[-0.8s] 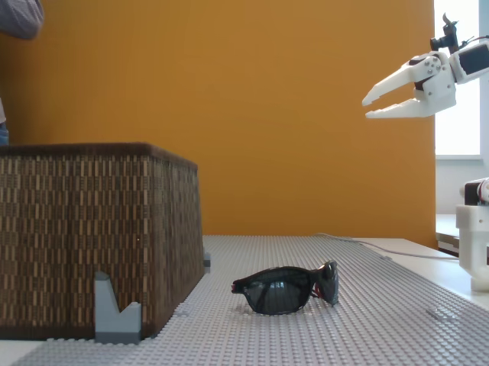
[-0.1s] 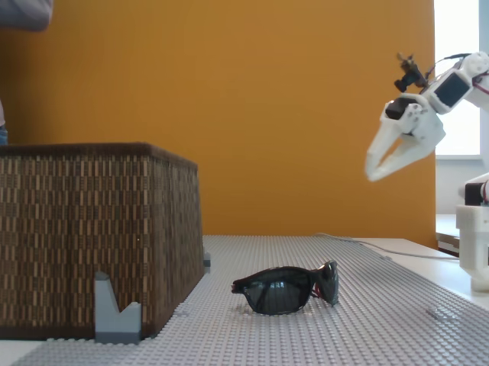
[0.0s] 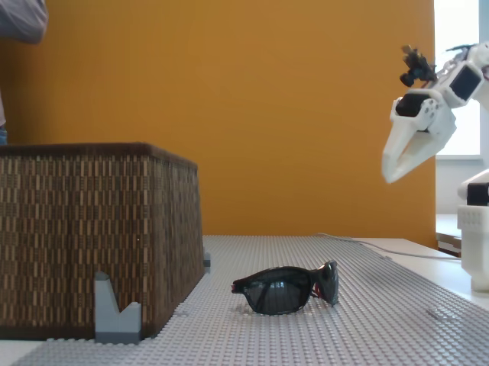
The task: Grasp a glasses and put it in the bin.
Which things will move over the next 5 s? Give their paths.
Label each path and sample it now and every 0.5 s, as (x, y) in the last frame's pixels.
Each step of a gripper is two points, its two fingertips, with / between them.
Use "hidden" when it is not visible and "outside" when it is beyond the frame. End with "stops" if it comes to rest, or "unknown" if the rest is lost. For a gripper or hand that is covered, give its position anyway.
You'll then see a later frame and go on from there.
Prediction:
black sunglasses: (287, 288) (287, 288) (287, 288) (282, 286) (290, 287) (246, 232) (202, 177) (158, 121) hidden hidden hidden
gripper: (387, 182)/(387, 182) (406, 203)/(406, 203) (362, 256)/(338, 248) (337, 283)/(309, 272) (342, 291)/(339, 290) (296, 173)/(296, 173) (259, 97)/(258, 97) (188, 132)/(188, 132) (174, 159)/(169, 149) (202, 182)/(188, 167) (254, 62)/(249, 45)

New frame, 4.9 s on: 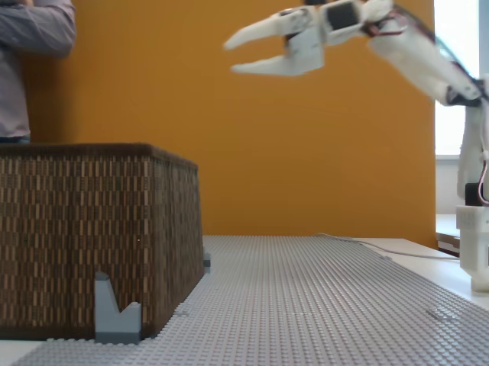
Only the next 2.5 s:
gripper: (229, 65)/(224, 50) (327, 97)/(322, 80) (355, 126)/(350, 109) (376, 158)/(376, 158) (386, 169)/(376, 156) (390, 172)/(377, 155)

